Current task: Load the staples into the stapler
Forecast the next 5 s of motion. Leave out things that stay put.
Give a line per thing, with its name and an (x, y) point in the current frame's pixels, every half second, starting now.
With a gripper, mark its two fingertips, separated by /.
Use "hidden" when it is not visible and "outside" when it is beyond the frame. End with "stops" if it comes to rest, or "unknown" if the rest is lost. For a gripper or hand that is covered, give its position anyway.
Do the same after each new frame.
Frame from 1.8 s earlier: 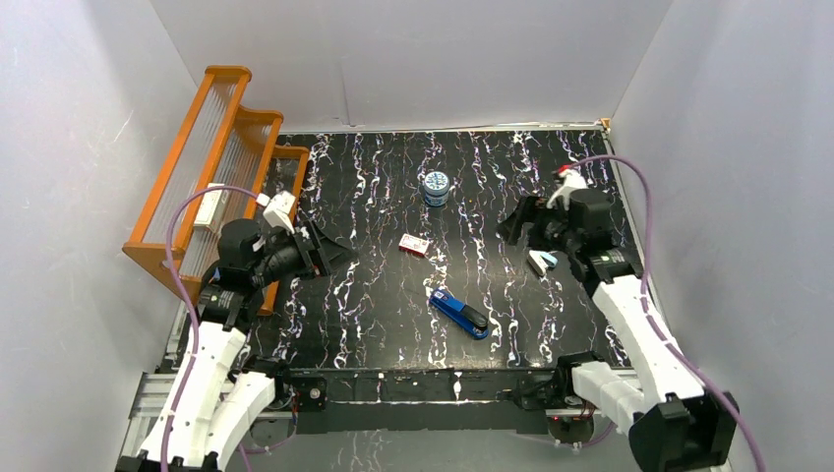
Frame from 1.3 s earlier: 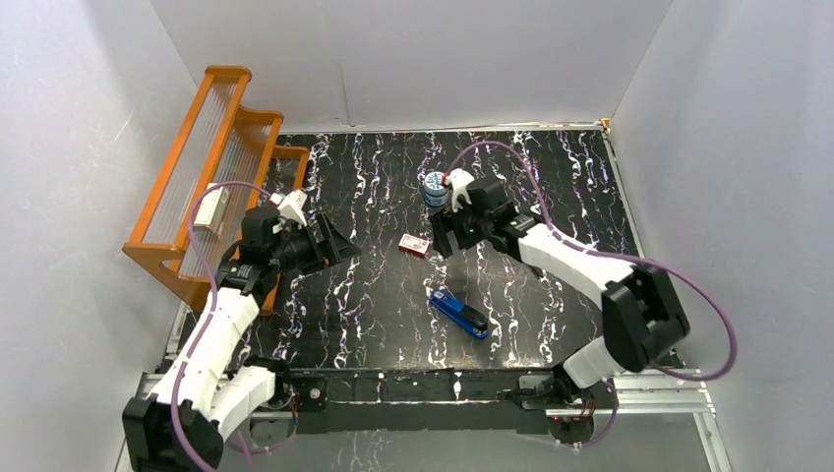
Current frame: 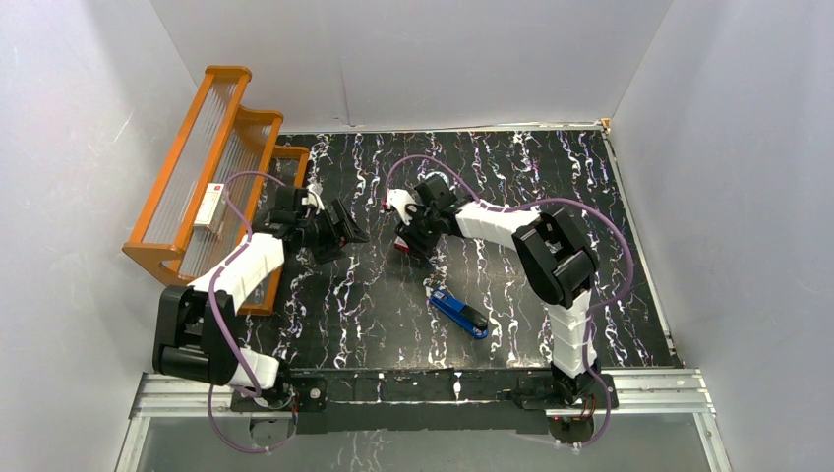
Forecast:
red and white staple box: (409, 246) (408, 255) (407, 261) (404, 268) (401, 277) (396, 280) (396, 280) (396, 281) stops
robot's left gripper: (348, 253)/(368, 239) (358, 282)/(376, 266) (359, 286)/(376, 270) (364, 284)/(377, 270) (378, 282)/(382, 274) (382, 284)/(385, 279) (383, 284)/(384, 282) (383, 284)/(385, 282) (382, 281)/(384, 278) (383, 281)/(386, 278) (388, 285)/(392, 281)
robot's right gripper: (411, 251)/(417, 239) (412, 263)/(416, 249) (405, 270)/(410, 249) (402, 268)/(404, 255) (397, 284)/(398, 270) (393, 285)/(394, 272) (392, 287)/(393, 273) (392, 287)/(393, 273) (391, 288)/(392, 274) (391, 291)/(392, 277) (395, 294)/(397, 280)

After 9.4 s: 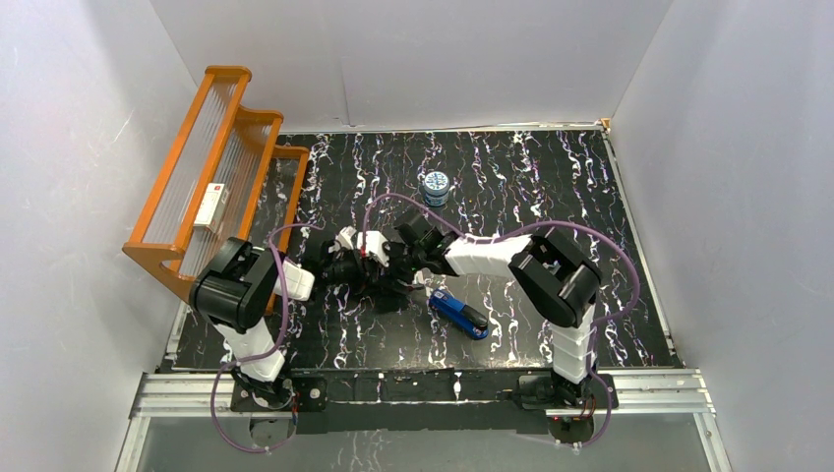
robot's left gripper: (395, 284)/(397, 281) (388, 283)/(395, 276) (388, 283)/(397, 273) (387, 283)/(399, 270) (382, 285)/(394, 272) (377, 286)/(381, 281) (377, 282)/(381, 278) (383, 279)/(383, 279) (374, 267)/(374, 267) (369, 271)/(370, 270) (356, 275)/(371, 262)
robot's right gripper: (382, 290)/(384, 266) (408, 278)/(410, 253) (410, 287)/(409, 262) (410, 294)/(408, 271) (408, 287)/(407, 273) (410, 285)/(409, 271) (414, 284)/(413, 270) (414, 284)/(413, 270) (422, 275)/(422, 262) (435, 270)/(439, 256) (431, 257)/(446, 232)

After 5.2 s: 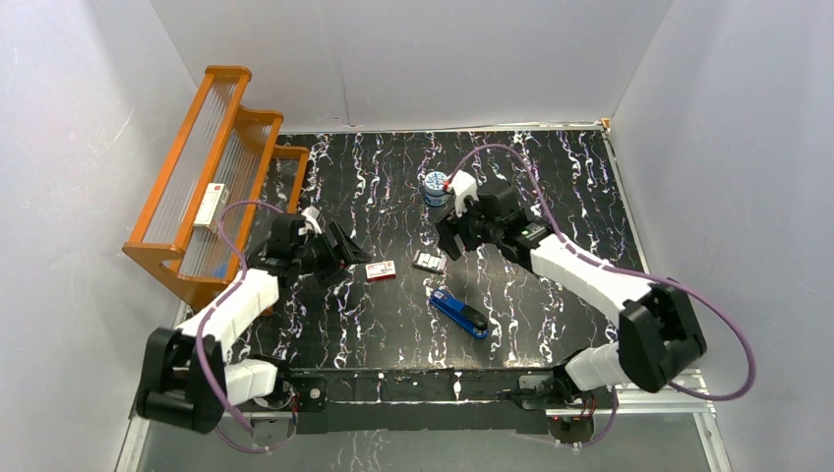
blue stapler: (460, 314) (460, 314) (460, 314) (457, 320) (441, 314) (422, 305) (411, 298) (411, 295) stops
robot's left gripper: (353, 274)/(371, 259) (382, 264)/(402, 263) (372, 263)/(393, 254) (366, 266)/(388, 257) (377, 296)/(397, 286) (398, 315)/(411, 307) (405, 314)/(410, 310) (410, 305)/(410, 305) (407, 307)/(407, 307) (406, 311)/(406, 311) (406, 315)/(407, 315)
robot's right gripper: (439, 243)/(462, 222) (463, 273)/(494, 266) (457, 318)/(485, 308) (459, 333)/(479, 323) (449, 324)/(462, 320) (420, 309)/(432, 307) (412, 304)/(425, 305) (415, 301)/(426, 302) (427, 289)/(438, 290) (434, 262)/(445, 263) (431, 254)/(442, 256)

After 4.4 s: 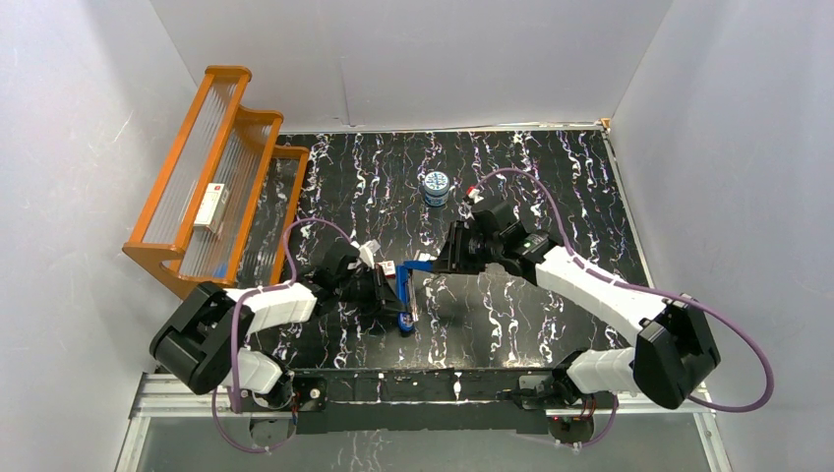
blue stapler: (412, 289) (412, 289) (412, 288) (412, 287) (412, 284) (415, 283) (426, 304) (431, 306) (431, 306) (431, 306) (417, 309)
robot's right gripper: (434, 265)/(445, 267) (432, 255)/(442, 257) (431, 254)/(441, 255) (428, 252)/(439, 252) (426, 248)/(437, 248) (425, 238)/(437, 238) (423, 229)/(437, 228) (426, 246)/(446, 243) (420, 320)/(448, 311) (430, 322)/(445, 319) (420, 319)/(432, 317)

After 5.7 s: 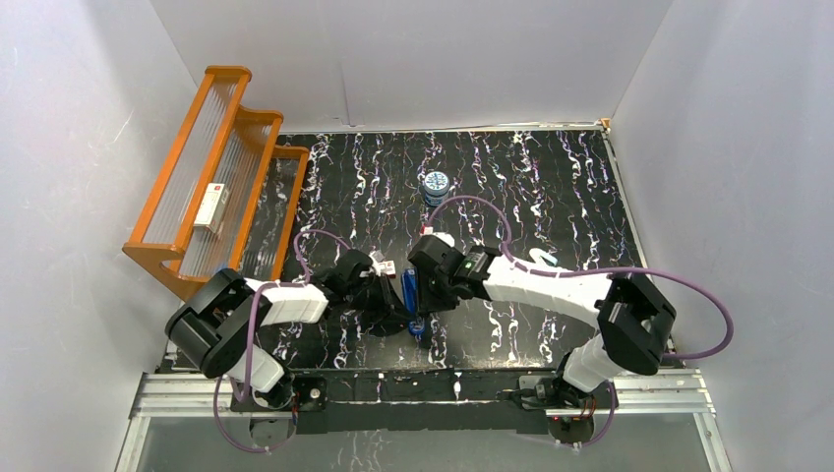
blue stapler: (413, 303) (413, 294) (412, 289) stops
robot's left gripper: (410, 321)/(411, 320) (413, 319)/(414, 319) (414, 320)/(415, 319) (414, 320)/(416, 319) (414, 320)/(416, 319) (414, 320)/(416, 319) (415, 320)/(417, 319) (418, 322)/(420, 321) (417, 321)/(423, 319) (393, 319)/(403, 315) (360, 315)/(375, 307)
robot's right gripper: (416, 307)/(429, 307) (418, 275)/(431, 273) (403, 242)/(416, 239) (394, 228)/(406, 225) (387, 224)/(399, 220) (369, 218)/(393, 210) (392, 228)/(424, 220) (394, 240)/(419, 234) (404, 231)/(417, 228) (397, 227)/(410, 225) (391, 227)/(407, 225)

